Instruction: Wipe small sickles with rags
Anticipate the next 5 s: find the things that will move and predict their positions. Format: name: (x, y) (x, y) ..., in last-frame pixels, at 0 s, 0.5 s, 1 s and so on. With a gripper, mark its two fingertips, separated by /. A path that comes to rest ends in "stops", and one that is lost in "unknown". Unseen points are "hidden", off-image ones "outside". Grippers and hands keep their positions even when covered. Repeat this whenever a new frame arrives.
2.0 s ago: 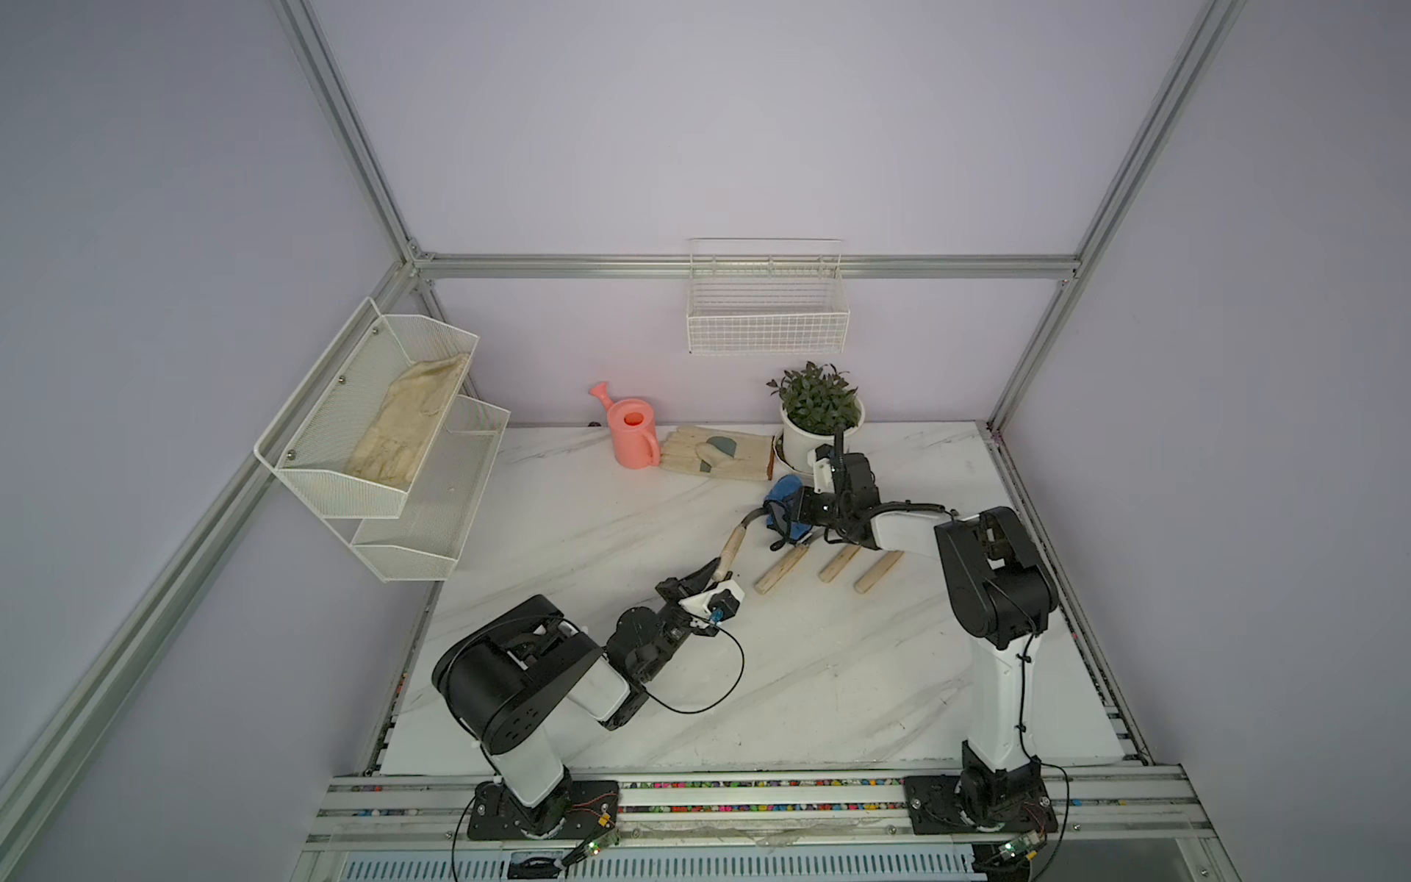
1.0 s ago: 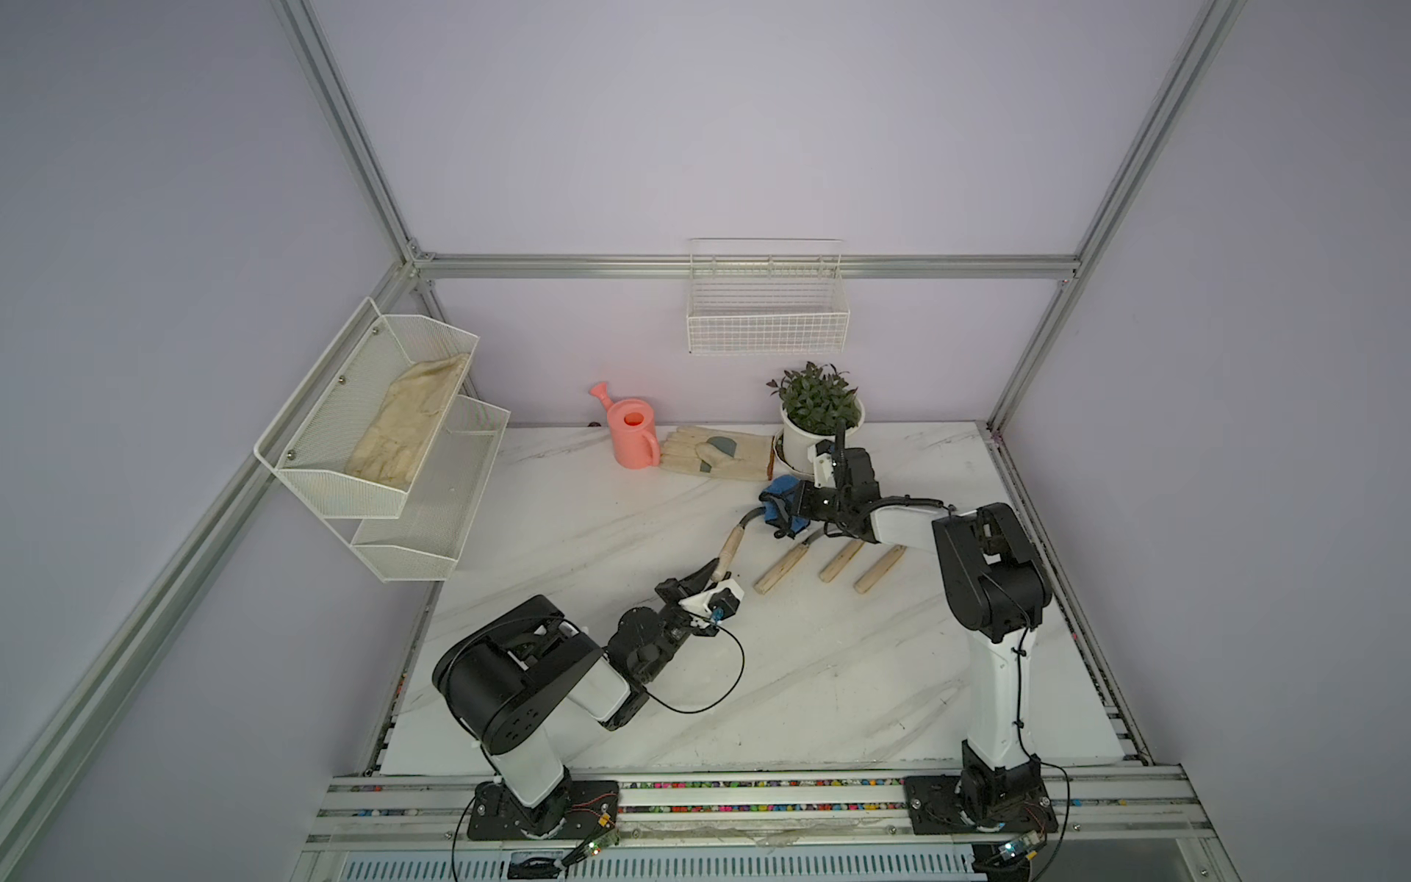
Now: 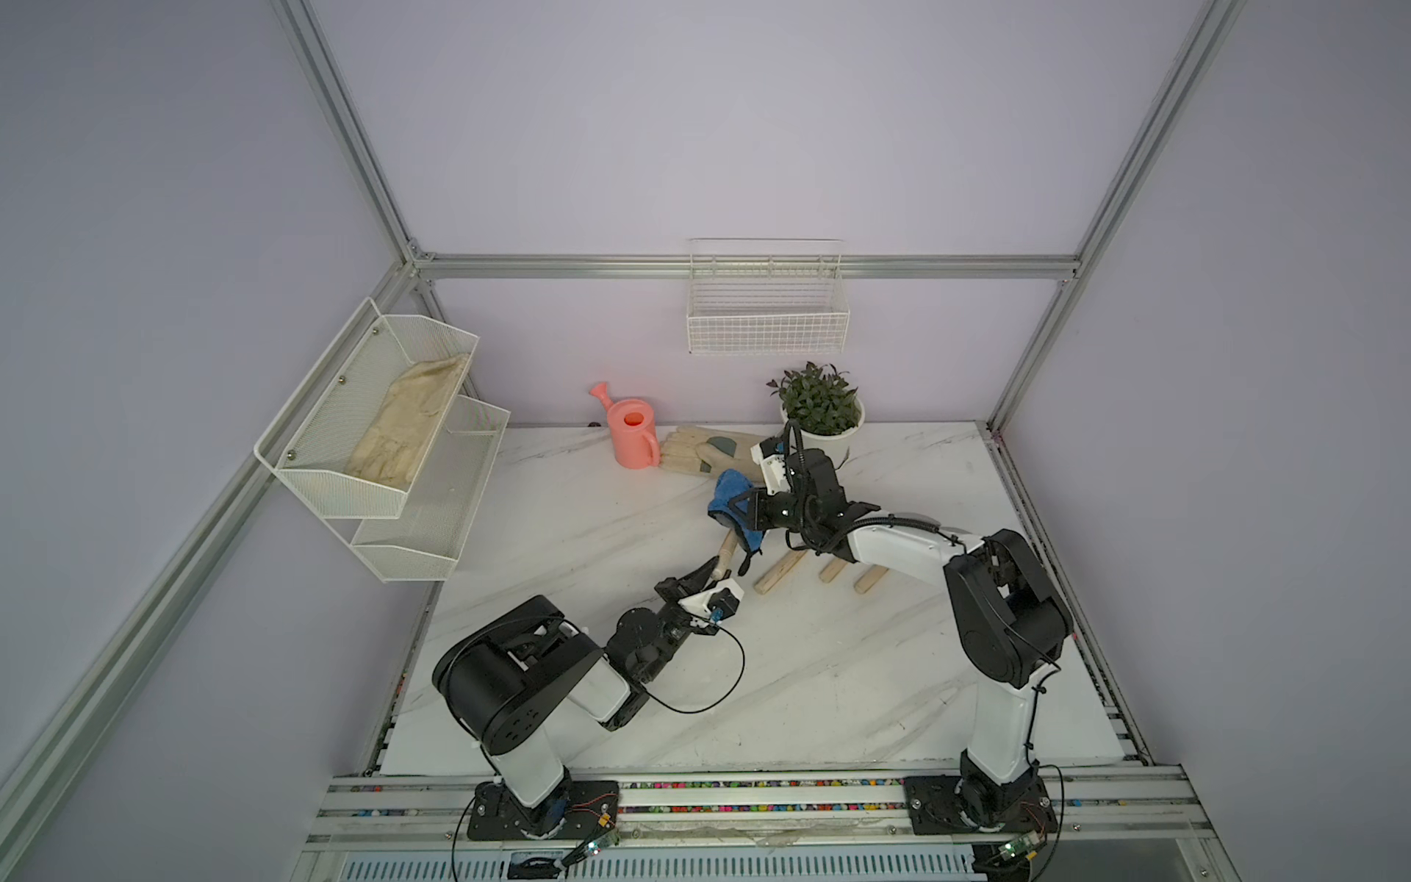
blue rag: (736, 509) (753, 509) (769, 509) (787, 518) (758, 558) (743, 529) (741, 520) (747, 529) (741, 523) stops
small sickle with wooden handle: (741, 531) (741, 529) (741, 527) (721, 503) (747, 496) (765, 492) (761, 476) (754, 485) (747, 478) (739, 478) (731, 478)
robot's left gripper: (721, 561)/(728, 570) (721, 562)/(729, 571) (718, 559)/(726, 568) (696, 527)/(707, 533) (702, 503)/(713, 504) (717, 524)/(726, 525) (719, 537)/(728, 538) (723, 546)/(732, 545) (726, 547)/(734, 546) (732, 561)/(740, 560) (732, 561)/(740, 560)
robot's right gripper: (731, 503)/(736, 502) (792, 501)/(797, 502) (765, 503)/(770, 503) (784, 508)/(789, 507) (756, 548)/(761, 547) (735, 518)/(741, 518) (735, 510)/(741, 509) (740, 518)/(746, 517) (736, 512)/(741, 512) (730, 519)/(735, 518) (723, 516)/(729, 515)

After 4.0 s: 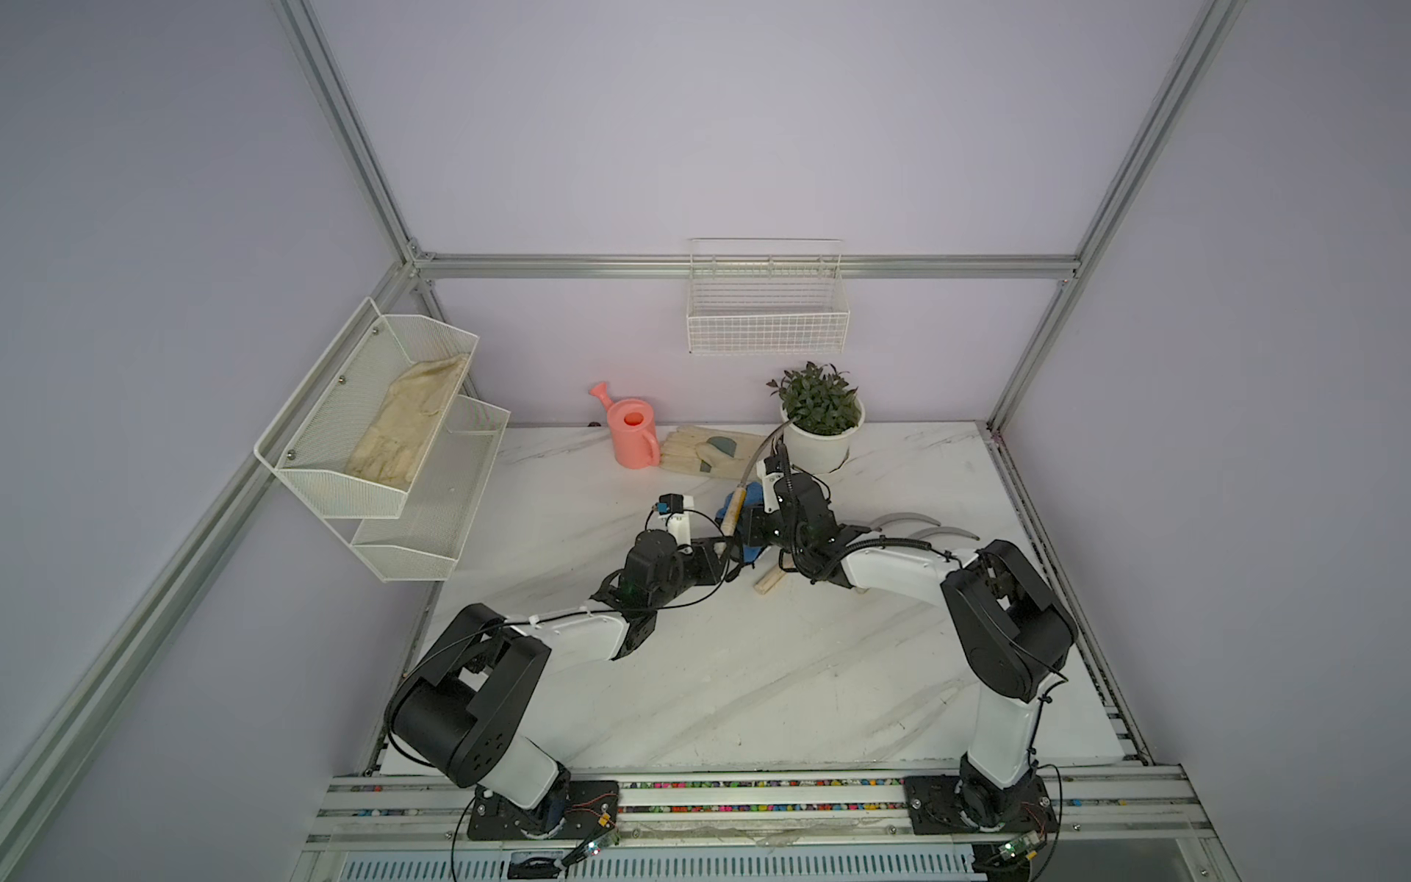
blue rag: (741, 523) (738, 522) (735, 521) (729, 526) (715, 544) (703, 562) (696, 568) (689, 564) (695, 558) (705, 552) (715, 546)
small sickle with wooden handle: (747, 478) (739, 478) (731, 478) (701, 461) (681, 445) (690, 445) (685, 441) (680, 439) (686, 443) (695, 448) (704, 453)
robot's left gripper: (726, 547)/(734, 546) (732, 561)/(740, 560) (732, 561)/(740, 560) (704, 550)/(710, 549) (689, 524)/(695, 524) (696, 522)/(702, 522) (692, 519)/(698, 520) (685, 516)/(692, 516) (689, 518)/(695, 519) (691, 521)/(698, 521) (695, 530)/(702, 531)
robot's right gripper: (736, 512)/(742, 512) (730, 519)/(735, 518) (723, 516)/(729, 515) (730, 505)/(736, 504) (688, 541)/(693, 539) (689, 547)/(694, 545) (686, 558)/(690, 556) (678, 547)/(682, 545) (680, 548)/(684, 546) (684, 551)/(689, 548) (709, 528)/(714, 527)

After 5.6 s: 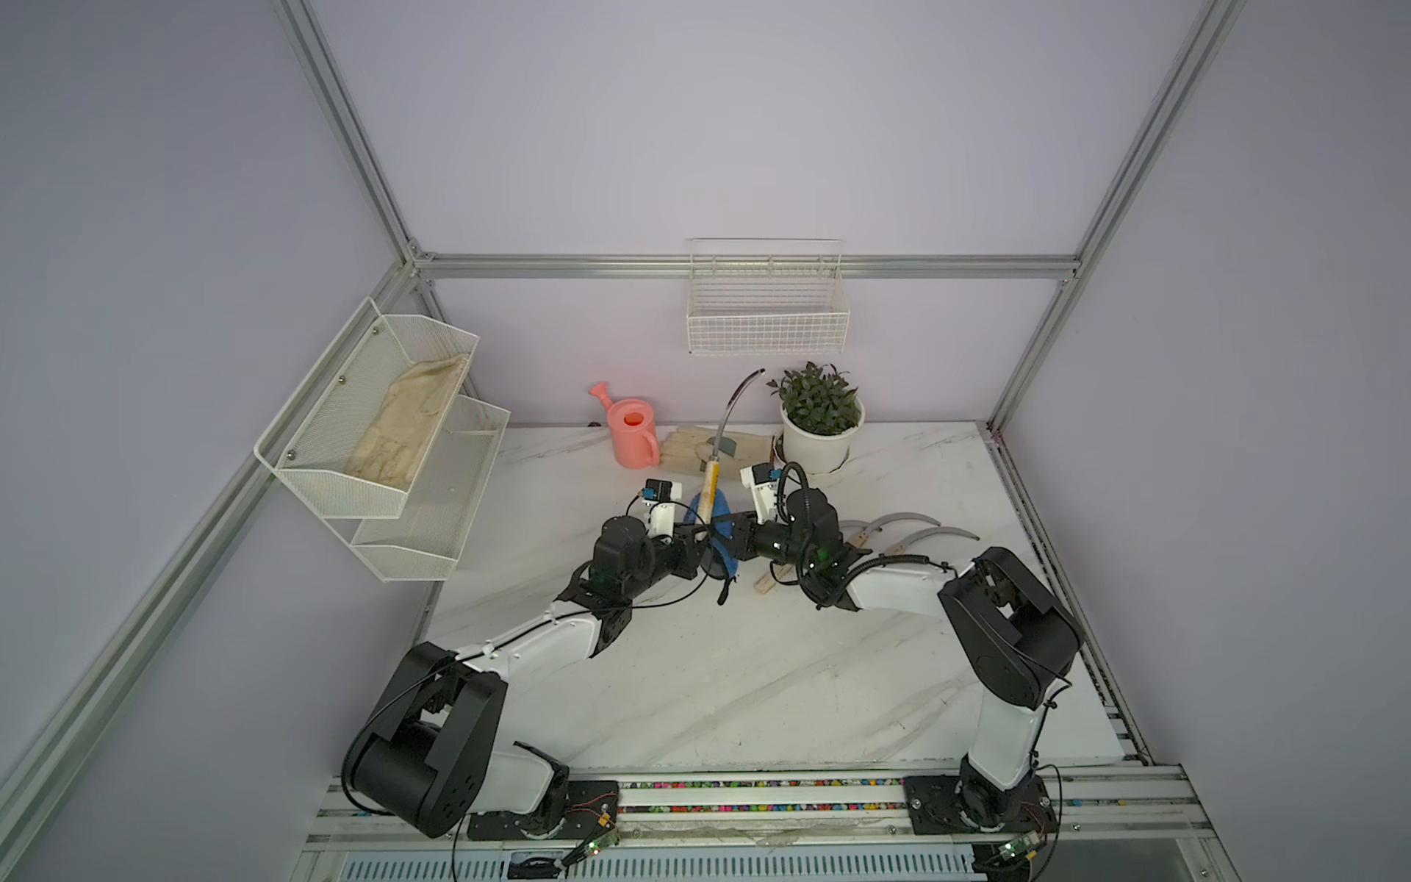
blue rag: (714, 536) (719, 485) (722, 491) (726, 496) (729, 480) (728, 489) (724, 514) (727, 504) (726, 530) (737, 499) (738, 510)
robot's right gripper: (707, 521)/(710, 520) (713, 473)/(717, 472) (719, 473)/(723, 472) (709, 519)/(714, 518) (714, 491)/(718, 490) (718, 501)/(722, 500) (709, 534)/(714, 533) (713, 473)/(717, 473) (712, 534)/(716, 533) (729, 473)/(733, 473) (730, 494)/(734, 494)

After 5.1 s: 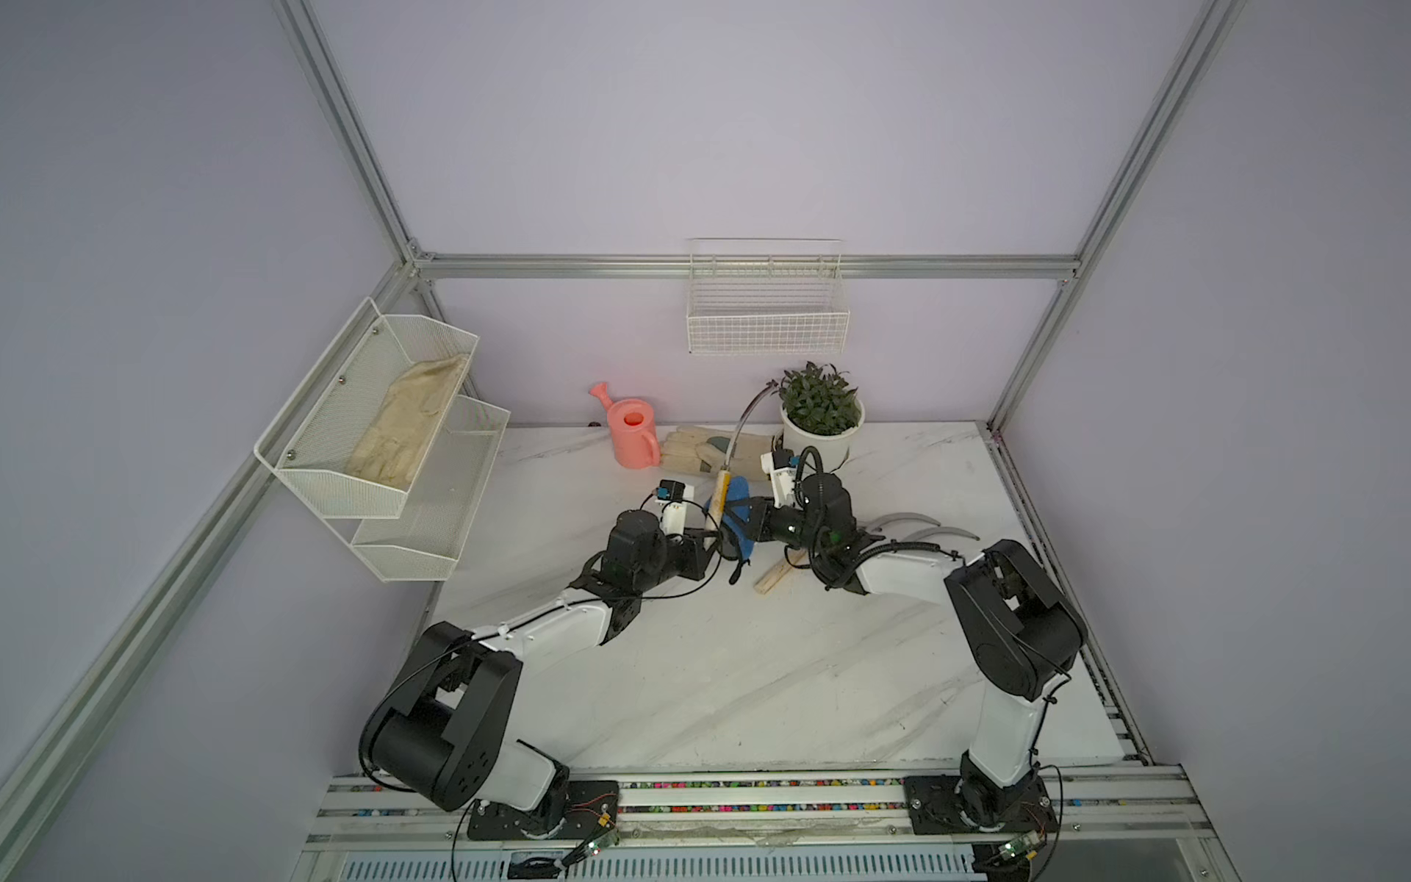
blue rag: (736, 518) (738, 515) (756, 481) (781, 437) (802, 426) (822, 428) (765, 474) (750, 467) (766, 442) stops
robot's right gripper: (724, 506)/(728, 506) (725, 517)/(728, 517) (752, 473)/(754, 474) (776, 421)/(776, 422) (815, 397)/(816, 397) (832, 412)/(833, 413) (766, 460)/(768, 461) (747, 453)/(750, 454) (775, 407)/(777, 407) (754, 456)/(756, 457) (769, 414)/(772, 415)

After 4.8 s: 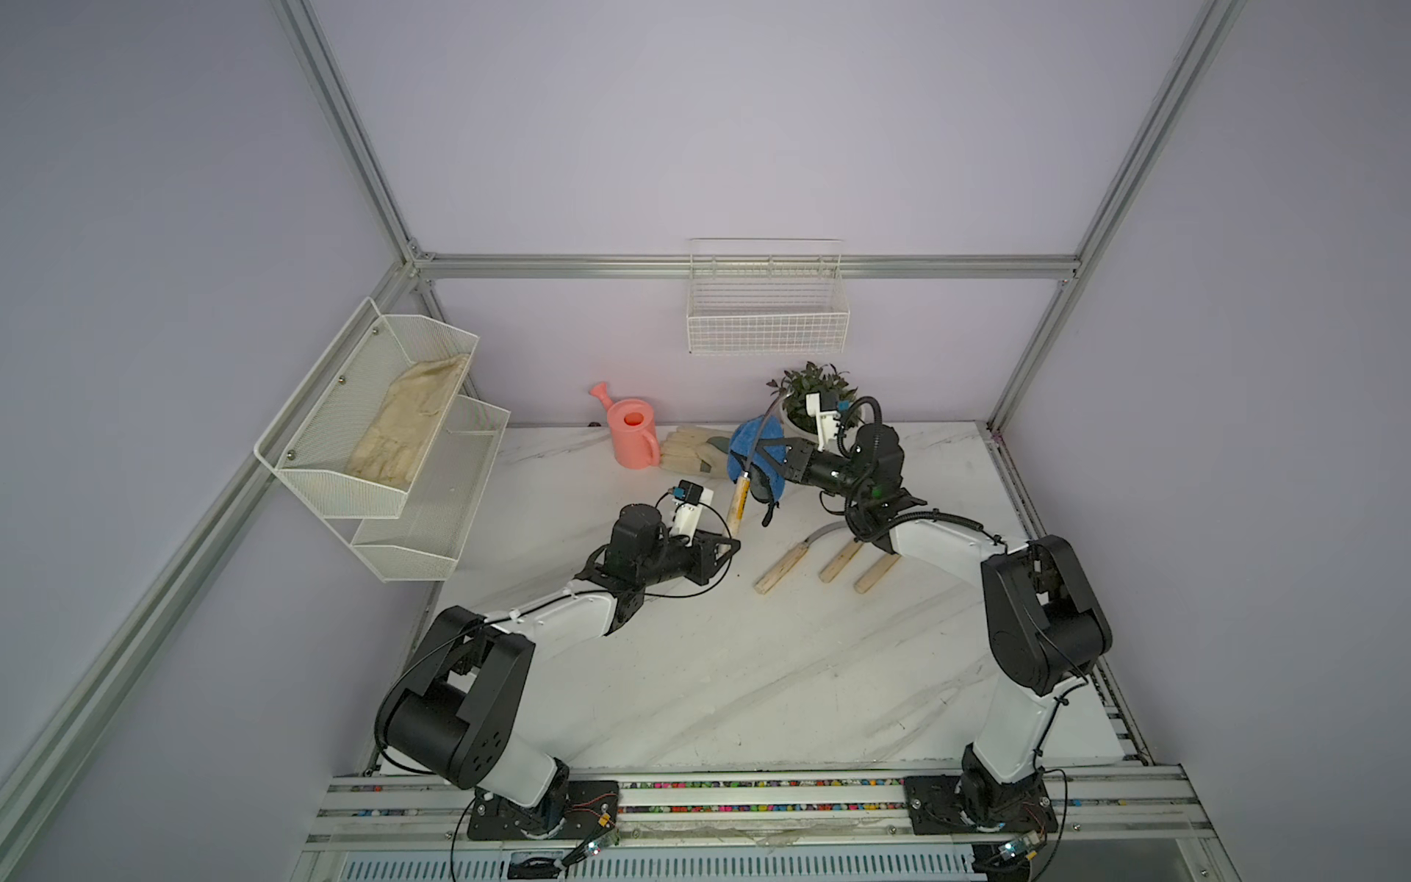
blue rag: (758, 461) (785, 408) (758, 458) (765, 444) (752, 473) (776, 436) (846, 445) (878, 481) (870, 504) (852, 513) (850, 517)
small sickle with wooden handle: (750, 465) (750, 463) (748, 467) (749, 465) (746, 465) (747, 465) (737, 479) (708, 514) (708, 536) (724, 544) (734, 550)
robot's left gripper: (730, 542)/(738, 545) (731, 543)/(739, 546) (728, 549)/(736, 552) (731, 544)/(738, 547) (728, 549)/(736, 552) (726, 542)/(734, 546) (719, 553)/(728, 556) (674, 598)/(684, 600) (673, 615)/(685, 618) (686, 613)/(697, 616) (704, 604)/(717, 610)
robot's right gripper: (757, 443)/(759, 444) (781, 395)/(784, 395) (749, 457)/(751, 458) (776, 409)/(778, 410) (755, 454)/(758, 455) (763, 426)/(766, 427) (865, 419)/(867, 418) (890, 468)/(893, 470) (863, 489)/(867, 492) (852, 495)/(856, 497) (850, 499)/(854, 502)

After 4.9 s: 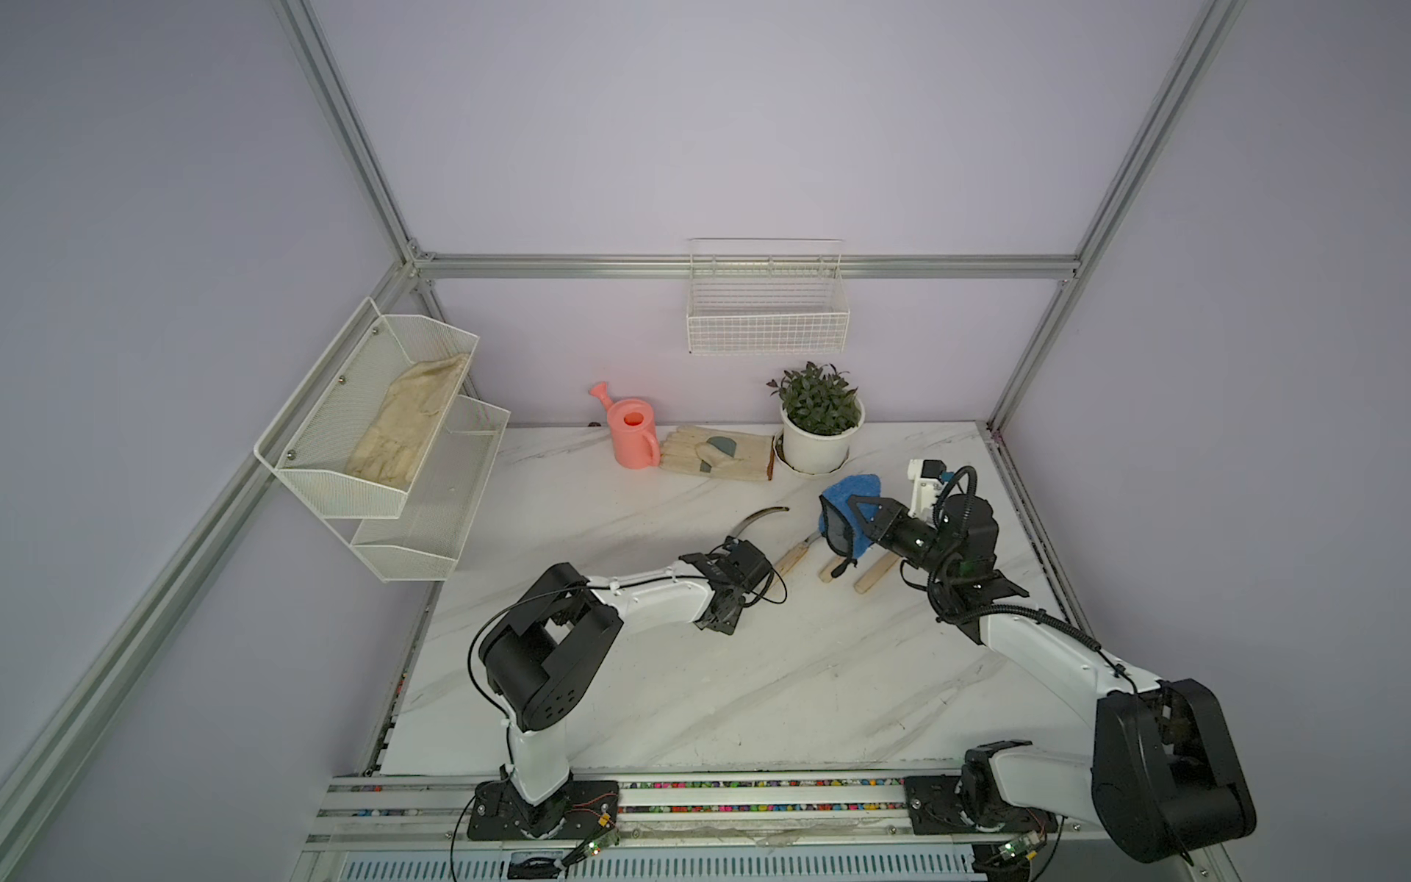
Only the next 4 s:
blue rag: (851, 516) (847, 520) (741, 505) (708, 527) stops
robot's left gripper: (700, 605)/(711, 609) (697, 594)/(733, 611) (645, 564)/(703, 571) (604, 595)/(664, 592) (594, 575)/(648, 560) (580, 513)/(633, 491) (504, 572)/(564, 541) (497, 598)/(556, 579) (524, 553)/(581, 545)
robot's right gripper: (851, 499)/(854, 502) (845, 503)/(848, 505) (738, 492)/(743, 493) (694, 526)/(699, 526) (683, 522)/(723, 519) (695, 455)/(741, 450) (832, 490)/(885, 499) (902, 546)/(955, 557) (888, 535)/(939, 540)

